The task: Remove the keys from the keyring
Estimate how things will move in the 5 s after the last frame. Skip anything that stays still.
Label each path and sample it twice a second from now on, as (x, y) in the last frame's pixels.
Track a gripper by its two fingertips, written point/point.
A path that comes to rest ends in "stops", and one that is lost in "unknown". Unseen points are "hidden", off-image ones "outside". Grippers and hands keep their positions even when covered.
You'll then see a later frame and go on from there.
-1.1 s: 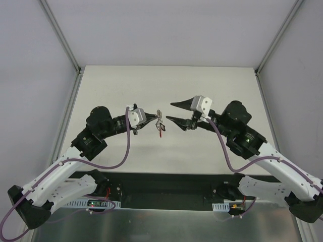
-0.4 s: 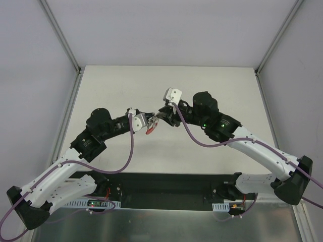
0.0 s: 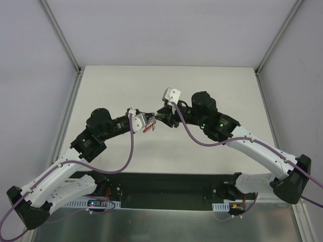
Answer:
large metal keyring with red handle: (151, 123) (151, 122) (153, 119) (156, 120) (160, 119) (163, 117) (167, 113) (183, 113) (197, 115) (203, 121) (208, 125)
key with blue tag: (150, 122) hidden hidden (150, 123) (152, 123) (154, 122) (153, 121) (139, 116) (121, 116) (112, 122) (111, 120)
robot's left gripper: (154, 114)/(154, 114) (153, 114)/(153, 114) (152, 113)/(152, 113) (154, 115)/(154, 115) (157, 116)/(157, 116) (159, 115)/(159, 115) (157, 114)/(157, 114) (149, 110)/(149, 110) (119, 111)/(119, 111) (113, 116)/(117, 115) (111, 108)/(127, 106)
robot's right gripper: (155, 117)/(157, 113) (152, 118)/(153, 115) (153, 114)/(153, 114) (158, 116)/(158, 116) (161, 116)/(161, 116) (163, 114)/(163, 114) (170, 110)/(170, 110) (189, 104)/(189, 104) (203, 110)/(203, 110) (208, 116)/(208, 116) (211, 118)/(211, 118)

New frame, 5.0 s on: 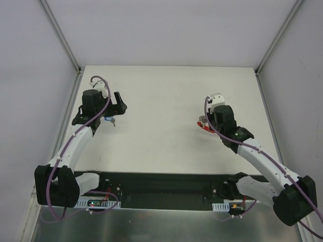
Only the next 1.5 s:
robot's left gripper: (110, 108)/(126, 106) (122, 111)/(136, 115) (126, 111)/(140, 116) (125, 102)/(138, 110)
robot's right gripper: (211, 118)/(211, 118) (206, 117)/(208, 117) (204, 108)/(221, 106) (210, 122)/(227, 122)

